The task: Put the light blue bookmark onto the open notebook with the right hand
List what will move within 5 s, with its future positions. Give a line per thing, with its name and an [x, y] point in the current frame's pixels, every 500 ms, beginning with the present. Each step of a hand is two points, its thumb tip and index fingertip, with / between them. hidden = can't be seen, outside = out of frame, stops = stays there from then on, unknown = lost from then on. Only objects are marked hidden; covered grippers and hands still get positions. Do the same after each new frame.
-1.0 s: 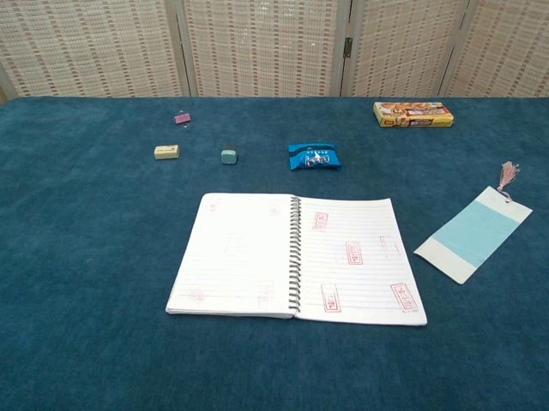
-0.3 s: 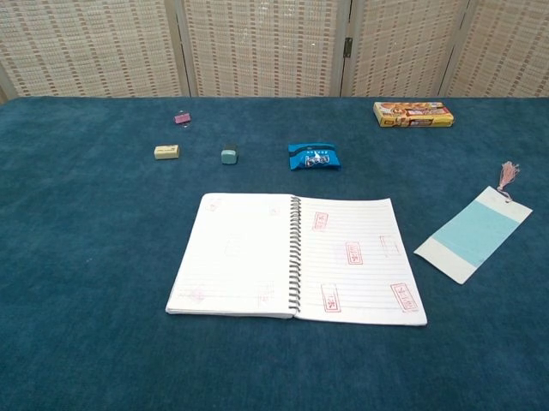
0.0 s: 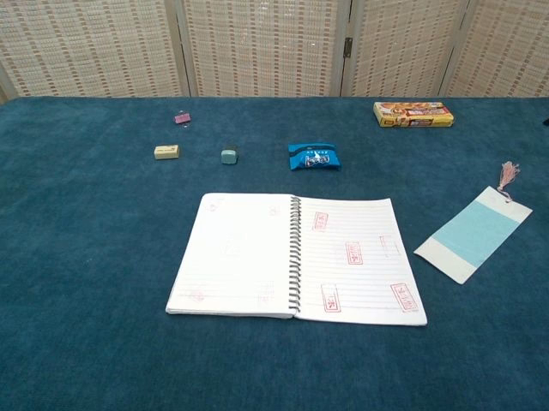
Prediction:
light blue bookmark with tassel: [474, 232] [474, 232] [474, 232] [472, 231] [468, 228] [436, 220] [349, 245] [338, 253] [331, 254] [335, 259] [333, 259]
silver and black robot hand: outside [541, 239]/[492, 195] [511, 256]/[464, 213] [493, 255]/[448, 216] [486, 252]/[448, 215] [453, 242]/[411, 208] [374, 250]/[323, 228] [363, 258]/[313, 238] [356, 258]/[306, 240] [358, 261]/[308, 246] [358, 261]/[305, 245]

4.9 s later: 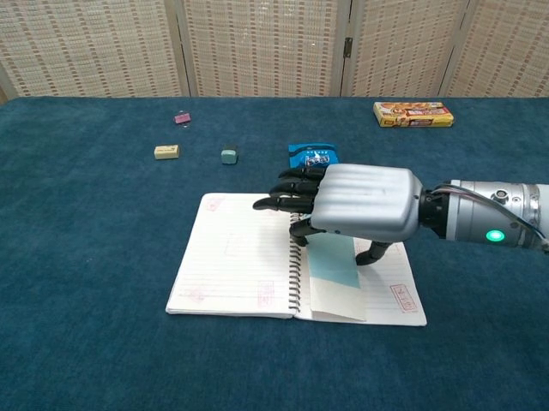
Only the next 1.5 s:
silver and black robot hand: [357, 260]/[305, 245] [361, 263]/[308, 245] [359, 261]/[297, 242] [367, 228]/[293, 165]

